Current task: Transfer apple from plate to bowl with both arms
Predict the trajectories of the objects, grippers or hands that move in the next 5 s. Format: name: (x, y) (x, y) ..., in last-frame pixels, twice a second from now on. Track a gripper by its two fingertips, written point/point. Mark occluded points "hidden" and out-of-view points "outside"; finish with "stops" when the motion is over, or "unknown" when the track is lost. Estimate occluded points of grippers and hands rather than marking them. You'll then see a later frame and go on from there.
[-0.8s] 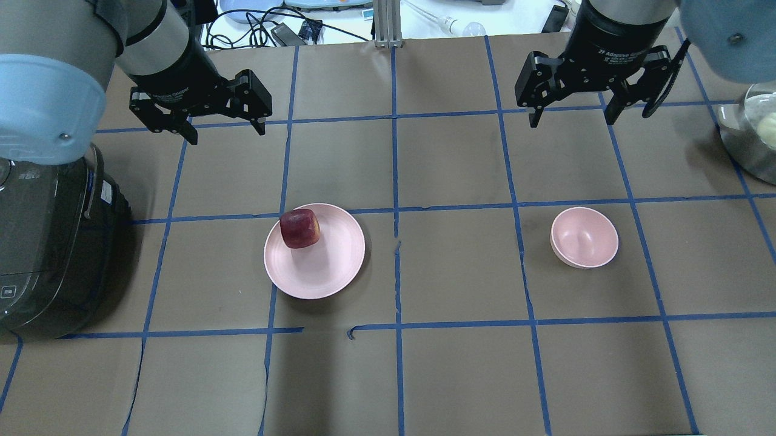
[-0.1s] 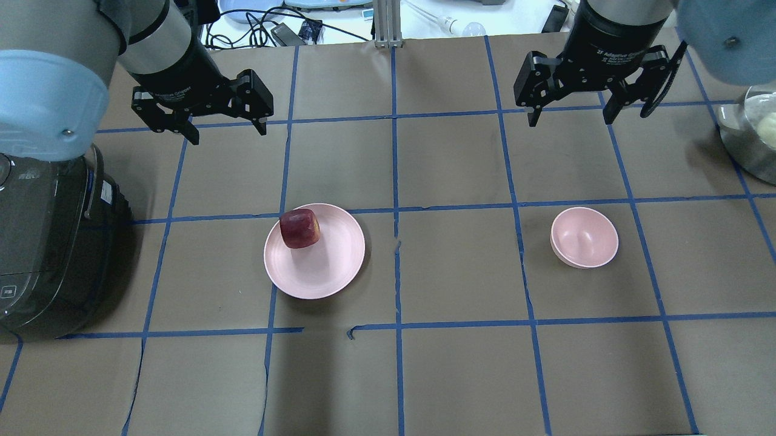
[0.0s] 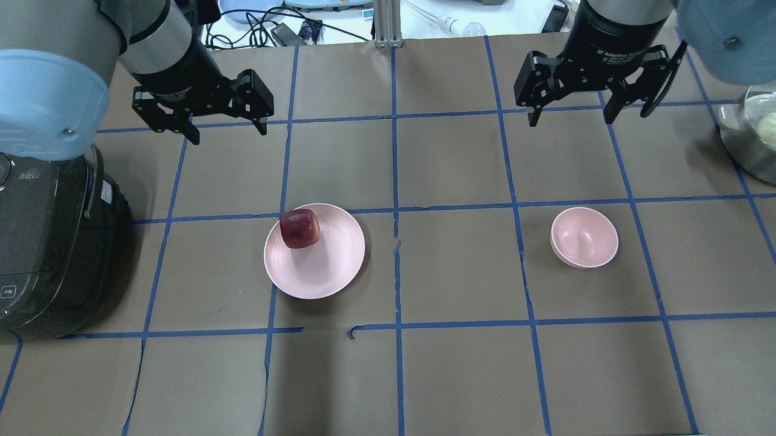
dark red apple: (299, 228) (299, 228) (299, 228) (299, 228) (299, 228) (299, 228) (299, 228) (299, 228) (300, 228) (308, 221) (333, 218)
small pink bowl: (584, 237) (584, 237) (584, 237) (584, 237) (584, 237) (584, 237) (584, 237) (584, 237) (584, 233) (555, 217) (486, 221)
robot's left gripper: (201, 140)/(262, 130) (201, 142)/(262, 132) (203, 143)/(263, 133) (203, 144)/(263, 134) (207, 146)/(267, 136) (240, 173)/(290, 163) (275, 208)/(318, 196) (279, 224)/(321, 213) (286, 232)/(319, 224) (294, 223)/(325, 217) (319, 218)/(351, 213)
robot's right gripper: (534, 121)/(603, 120) (539, 121)/(607, 121) (536, 129)/(603, 128) (570, 121)/(637, 120) (656, 117)/(720, 109) (660, 137)/(720, 130) (598, 208)/(644, 205) (583, 236)/(624, 234) (601, 238)/(606, 237) (577, 225)/(579, 225) (505, 229)/(507, 230)

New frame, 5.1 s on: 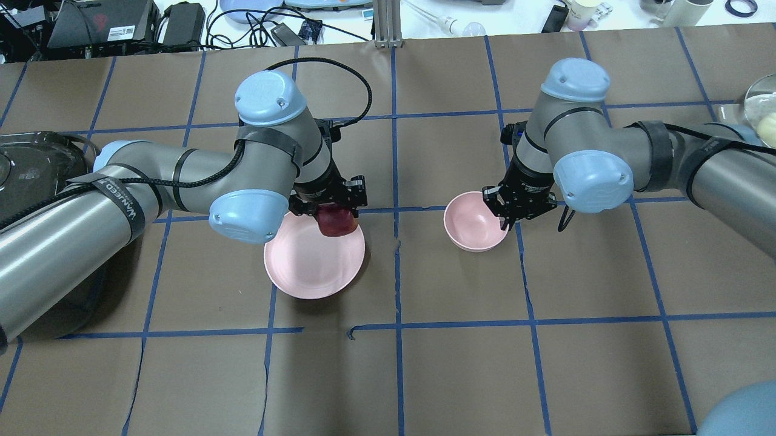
dark red apple: (337, 218) (344, 217) (362, 216) (402, 214) (443, 212) (463, 221) (471, 229) stops
robot's left gripper: (322, 219)/(354, 214) (332, 223)/(364, 217) (339, 214)/(372, 208) (368, 214)/(401, 206) (423, 214)/(457, 204) (456, 222)/(487, 210) (450, 231)/(488, 217) (412, 203)/(458, 190) (289, 171)/(338, 161) (196, 136)/(257, 127) (180, 140)/(244, 132)
robot's right gripper: (501, 231)/(503, 231) (492, 238)/(494, 238) (482, 232)/(510, 235) (513, 198)/(560, 196) (529, 136)/(589, 130) (549, 99)/(619, 91) (542, 91)/(611, 87) (535, 93)/(602, 94) stops

